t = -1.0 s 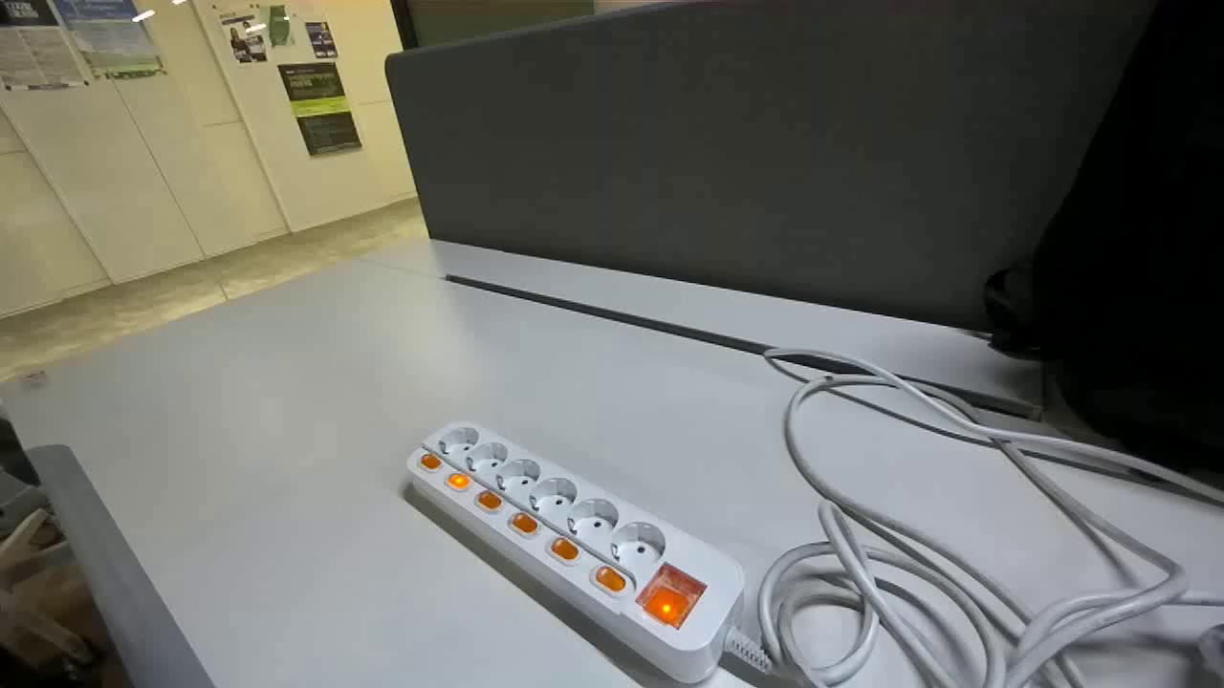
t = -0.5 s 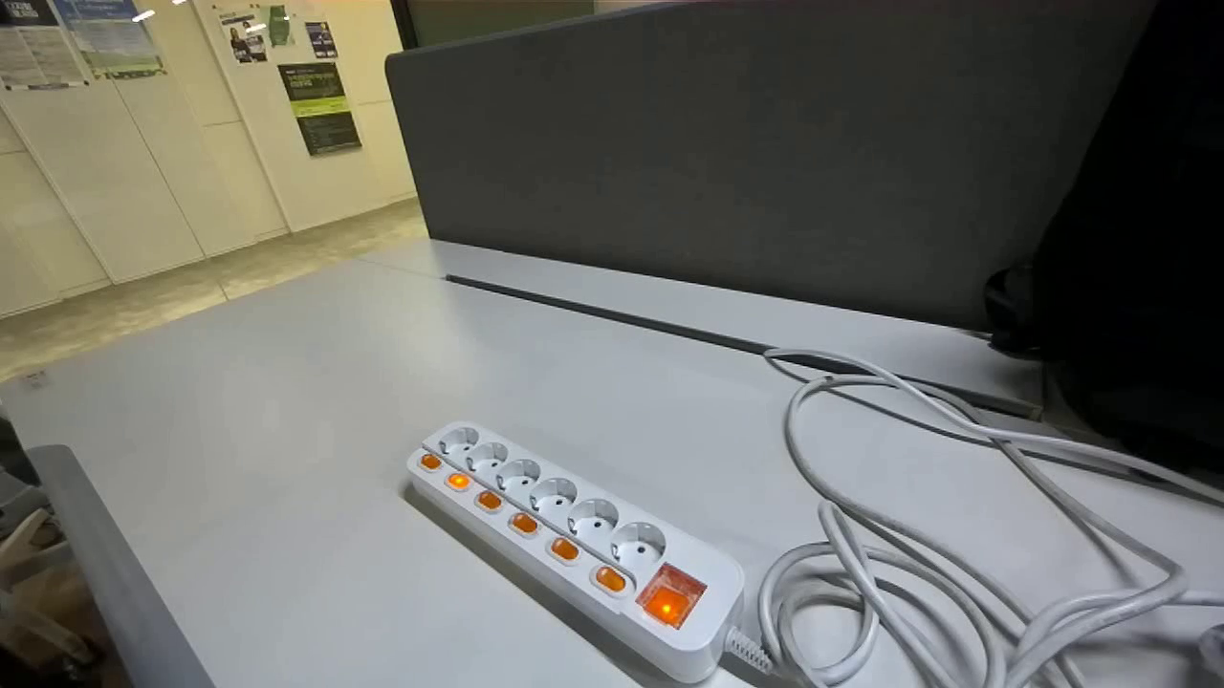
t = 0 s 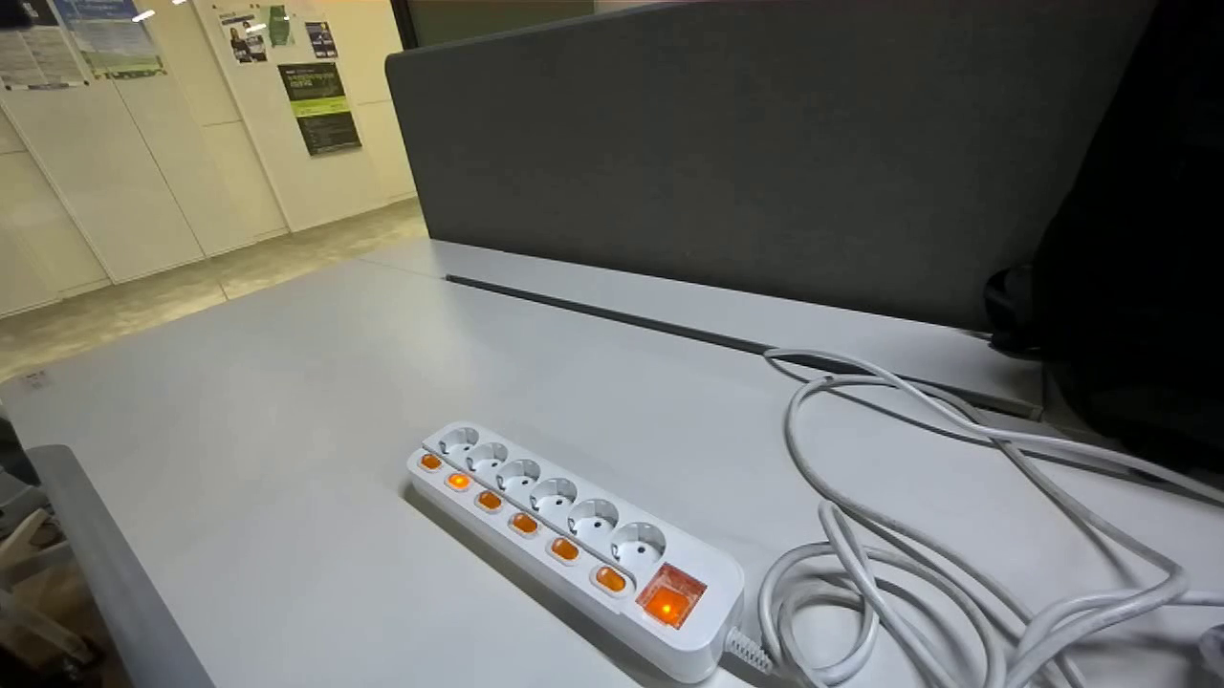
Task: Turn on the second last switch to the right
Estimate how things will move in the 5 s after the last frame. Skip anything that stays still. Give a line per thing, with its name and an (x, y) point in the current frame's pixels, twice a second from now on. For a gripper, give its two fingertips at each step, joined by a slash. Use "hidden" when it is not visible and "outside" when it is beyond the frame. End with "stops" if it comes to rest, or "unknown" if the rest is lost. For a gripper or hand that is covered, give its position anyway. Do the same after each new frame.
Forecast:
black robot gripper: outside (273, 155)/(298, 130) (323, 230)/(389, 219) (350, 269)/(447, 260) (386, 288)/(486, 294) (451, 355)/(532, 374) (511, 461)/(549, 472) (539, 527)/(552, 533) (537, 545)/(547, 550) stops

